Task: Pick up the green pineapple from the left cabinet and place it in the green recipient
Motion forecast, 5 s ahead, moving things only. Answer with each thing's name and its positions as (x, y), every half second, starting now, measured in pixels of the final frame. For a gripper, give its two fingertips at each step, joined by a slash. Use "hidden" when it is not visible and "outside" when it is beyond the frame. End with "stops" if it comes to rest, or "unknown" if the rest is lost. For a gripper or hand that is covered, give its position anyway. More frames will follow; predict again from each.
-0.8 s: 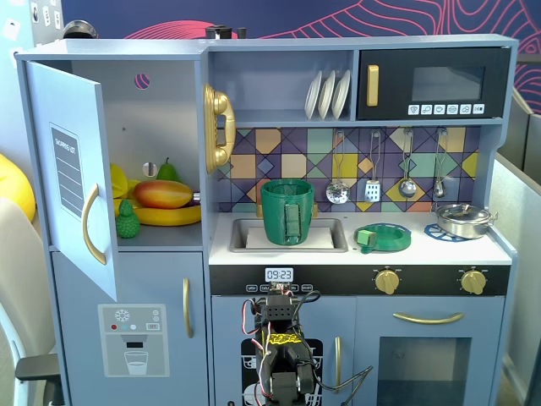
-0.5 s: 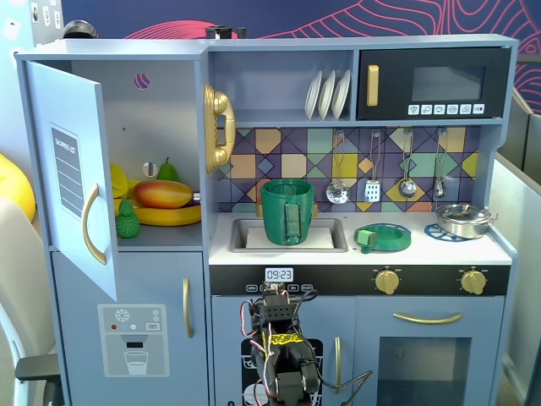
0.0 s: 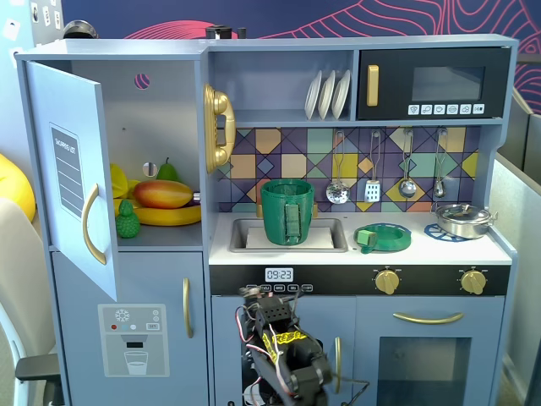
green pineapple: (128, 220) (128, 220) (128, 220) (128, 220) (128, 220) (128, 220) (128, 220) (128, 220) (128, 219) (147, 205) (186, 194)
gripper: (264, 368)/(262, 369) (186, 305)/(171, 313) (171, 248)/(138, 261) (163, 226)/(126, 243) (153, 214)/(116, 232) (148, 207)/(111, 222) (142, 203)/(103, 217) (132, 203)/(93, 217) (124, 204)/(116, 208) (143, 184)/(135, 188) (177, 177)/(168, 182)

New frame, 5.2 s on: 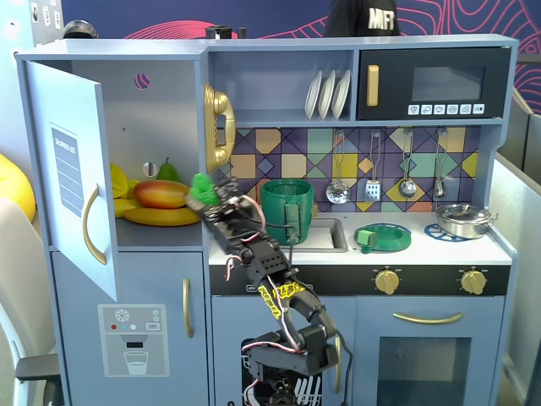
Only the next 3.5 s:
green pineapple: (204, 193) hidden (287, 168) hidden hidden hidden hidden hidden
gripper: (206, 170)/(197, 174) (274, 165)/(265, 167) (290, 142)/(282, 143) (302, 146)/(292, 147) (299, 142)/(275, 144) (282, 161)/(255, 163) (280, 257)/(253, 258) (281, 301)/(253, 300)

